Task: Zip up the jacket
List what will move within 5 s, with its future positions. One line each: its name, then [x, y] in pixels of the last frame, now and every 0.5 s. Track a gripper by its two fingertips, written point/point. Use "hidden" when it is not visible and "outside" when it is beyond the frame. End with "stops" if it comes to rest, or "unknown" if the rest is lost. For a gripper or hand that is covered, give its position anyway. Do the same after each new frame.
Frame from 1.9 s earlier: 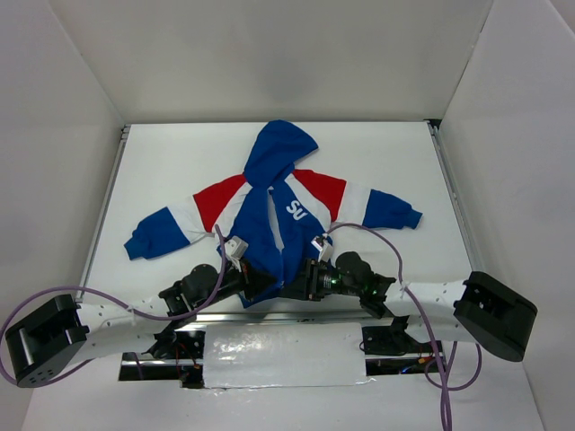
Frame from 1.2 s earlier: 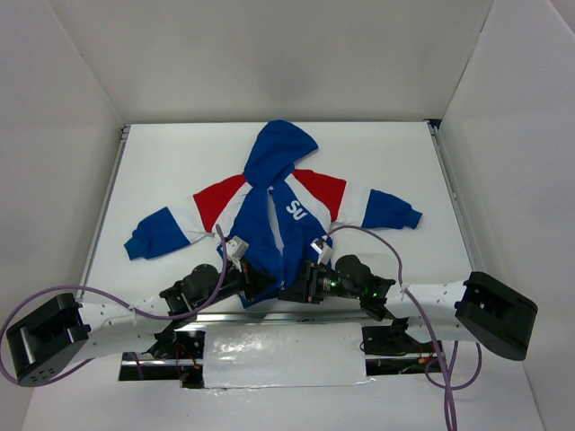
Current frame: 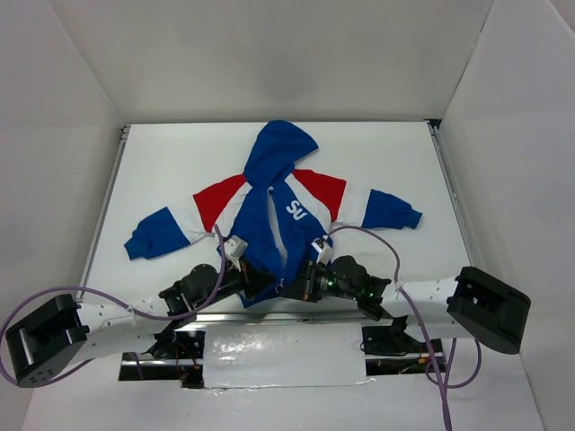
robot's left gripper: [275, 276]/[275, 276] [276, 275]/[276, 275] [277, 276]/[277, 276] [276, 278]/[276, 278] [277, 292]/[277, 292] [275, 283]/[275, 283] [269, 282]/[269, 282] stops
robot's right gripper: [279, 293]/[279, 293] [279, 287]/[279, 287] [281, 281]/[281, 281] [287, 275]/[287, 275] [291, 249]/[291, 249] [279, 252]/[284, 261] [290, 286]/[294, 287] [285, 286]/[289, 286] [280, 285]/[283, 286] stops

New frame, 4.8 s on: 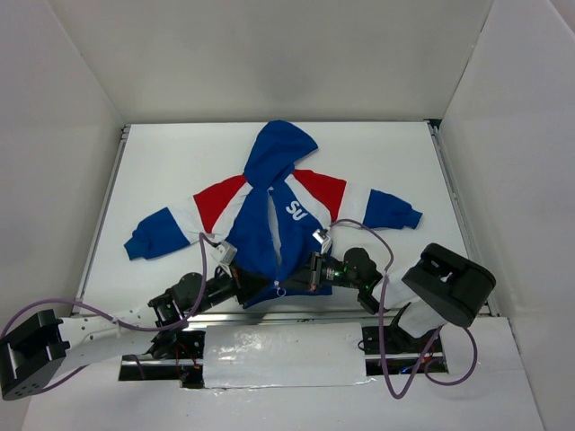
robot's left gripper: [270, 279]/[270, 279] [268, 280]/[275, 286] [273, 281]/[274, 283] [273, 281]/[273, 281] [275, 282]/[275, 282] [278, 276]/[278, 276] [278, 278]/[278, 278] [276, 278]/[276, 278] [279, 280]/[279, 280] [277, 276]/[277, 276] [281, 281]/[281, 281]
robot's right gripper: [279, 284]/[279, 284] [281, 284]/[281, 284] [281, 284]/[281, 284] [281, 283]/[281, 283] [279, 281]/[279, 281] [283, 270]/[283, 270] [283, 272]/[283, 272] [284, 271]/[284, 271] [284, 271]/[284, 271] [287, 268]/[287, 268] [290, 268]/[290, 268]

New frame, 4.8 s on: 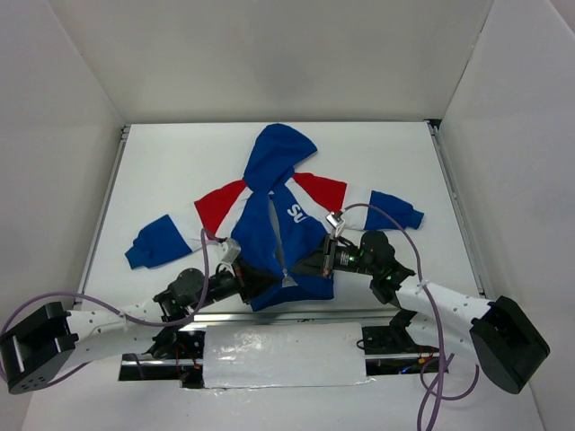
robot's left gripper: [280, 278]/[280, 278] [286, 284]/[286, 284] [281, 285]/[281, 285] [277, 282]/[277, 282] [278, 283]/[278, 283] [278, 283]/[278, 283] [278, 284]/[278, 284] [279, 284]/[279, 284] [279, 283]/[279, 283] [278, 284]/[278, 284] [276, 291]/[276, 291]
robot's right gripper: [290, 267]/[290, 267] [290, 264]/[290, 264] [289, 256]/[293, 257] [293, 296]/[297, 293] [286, 291]/[292, 289] [282, 291]/[288, 289] [280, 289]/[284, 287] [280, 288]/[281, 287] [280, 288]/[280, 288] [276, 284]/[276, 284] [268, 288]/[268, 288]

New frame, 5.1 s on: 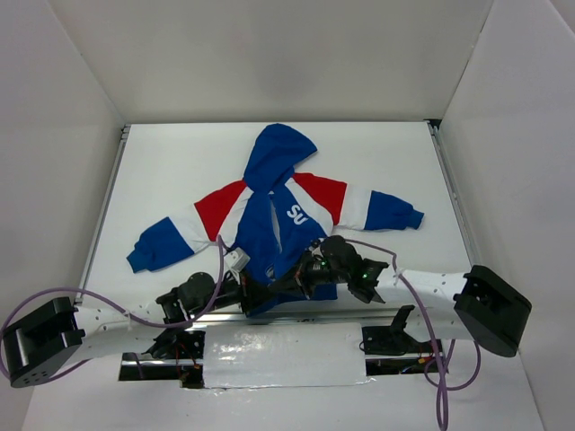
robot's left gripper: [276, 292]/[276, 292] [278, 297]/[278, 297] [286, 297]/[286, 297] [285, 291]/[285, 291] [281, 288]/[281, 288] [276, 289]/[276, 289] [260, 299]/[265, 303] [257, 292]/[271, 300] [257, 292]/[272, 297] [255, 288]/[269, 293] [260, 287]/[267, 290]
robot's right gripper: [269, 287]/[269, 287] [278, 283]/[278, 283] [277, 280]/[277, 280] [284, 272]/[284, 272] [271, 265]/[271, 265] [276, 269]/[276, 269] [271, 282]/[271, 282] [266, 283]/[266, 283] [268, 281]/[268, 281] [264, 281]/[264, 281] [263, 284]/[263, 284]

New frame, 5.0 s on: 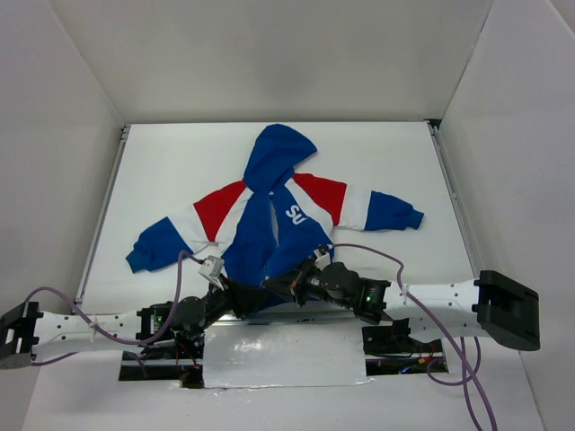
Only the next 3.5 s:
blue, red and white hooded jacket: [274, 224] [274, 224] [274, 225] [274, 225] [274, 235] [276, 220] [277, 208] [277, 208]
robot's left gripper: [260, 287]/[267, 290] [264, 289]/[264, 289] [266, 297]/[266, 297] [269, 306]/[269, 306] [266, 320]/[266, 320] [254, 300]/[254, 300] [239, 295]/[268, 298] [163, 213]/[191, 196]
robot's right gripper: [263, 284]/[263, 284] [264, 286]/[264, 286] [269, 272]/[269, 272] [268, 264]/[268, 264] [275, 184]/[275, 184] [269, 165]/[269, 165] [287, 108]/[299, 123] [353, 161]/[379, 160]

